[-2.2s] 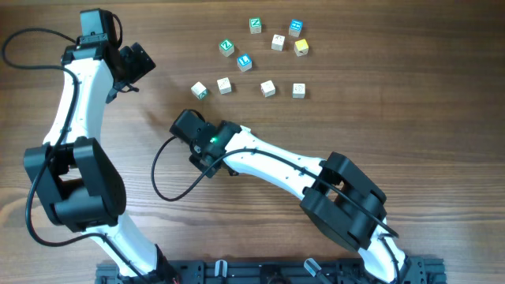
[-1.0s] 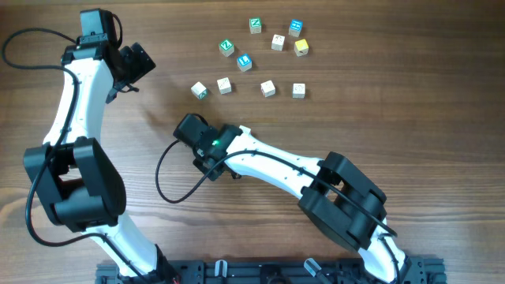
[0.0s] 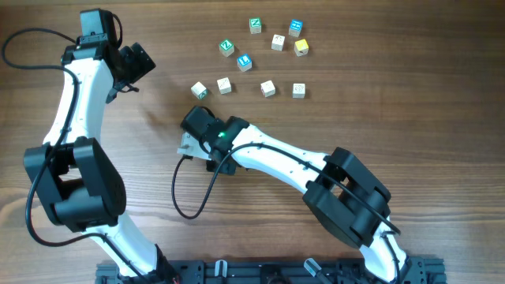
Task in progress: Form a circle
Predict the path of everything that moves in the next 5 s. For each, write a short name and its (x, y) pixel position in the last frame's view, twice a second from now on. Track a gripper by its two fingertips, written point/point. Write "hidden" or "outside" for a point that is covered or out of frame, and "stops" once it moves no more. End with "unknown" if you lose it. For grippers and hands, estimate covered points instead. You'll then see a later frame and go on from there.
robot's right gripper: (220, 160)/(221, 151) (222, 155)/(223, 145) (220, 157)/(222, 147) (220, 160)/(221, 144) (215, 156)/(217, 139) (201, 144)/(208, 128) (201, 174)/(201, 174) (216, 176)/(216, 176) (221, 171)/(221, 171) stops

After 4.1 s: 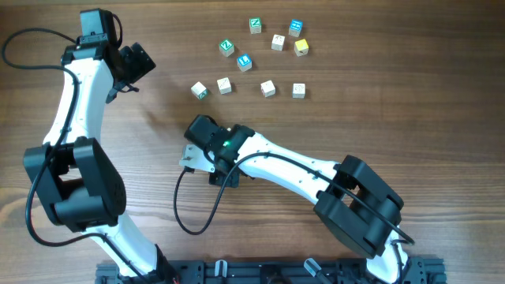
robot's right gripper: (221, 171)/(221, 171) (222, 172)/(222, 172) (222, 169)/(222, 169) (225, 165)/(225, 165) (224, 164)/(224, 164) (225, 163)/(225, 163) (226, 162)/(226, 161) (227, 167)/(227, 166) (248, 116)/(259, 107) (264, 104)/(298, 88) (263, 101)/(296, 85)

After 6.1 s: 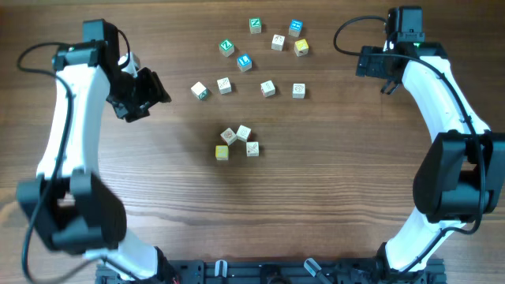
robot's left gripper: (152, 112)/(170, 100) (202, 158)/(226, 155) (213, 158)/(233, 158) (215, 156)/(233, 156) (214, 154)/(233, 154) (216, 156)/(230, 156) (219, 157)/(231, 157) (219, 157)/(232, 156) (221, 156)/(232, 155) (210, 157)/(233, 153) (138, 125)/(161, 107)

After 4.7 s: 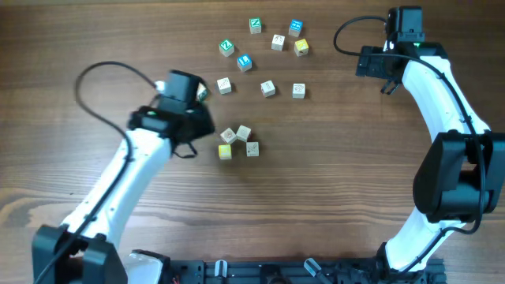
robot's left gripper: (187, 129)/(209, 122) (125, 130)/(155, 105) stops
robot's right gripper: (366, 64)/(404, 70) (360, 59)/(397, 65) (314, 117)/(314, 117) (270, 151)/(271, 151) (266, 152)/(266, 152) (264, 154)/(264, 154) (263, 154)/(264, 154) (261, 155)/(261, 155) (260, 156)/(260, 156) (264, 160)/(264, 160) (284, 139)/(285, 139)

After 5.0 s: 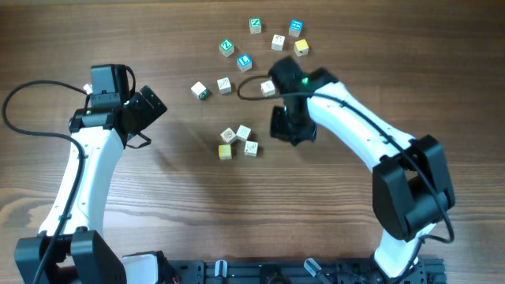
white letter block: (267, 88) (267, 88) (267, 88) hidden hidden (252, 176) hidden hidden (239, 177) hidden hidden
robot's right gripper: (284, 139)/(285, 139) (291, 101)/(294, 101) (266, 77)/(287, 73) (263, 85)/(276, 81) (269, 80)/(278, 77) (245, 166)/(255, 164) (235, 168)/(245, 167) (234, 164)/(244, 164) (231, 165)/(249, 164) (227, 173)/(245, 172) (233, 175)/(252, 172)

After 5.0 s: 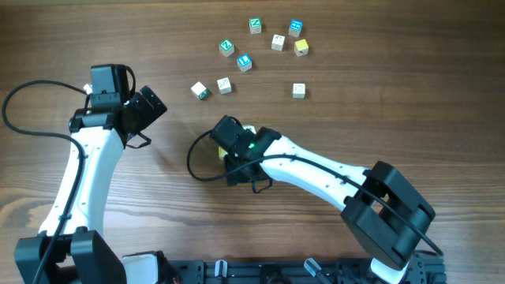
robot's right gripper: (233, 175)/(252, 172) (230, 178)/(242, 175) (233, 168)/(245, 166) (232, 172)/(243, 170) (235, 166)/(246, 165) (232, 169)/(247, 166) (235, 166)/(246, 164) stops

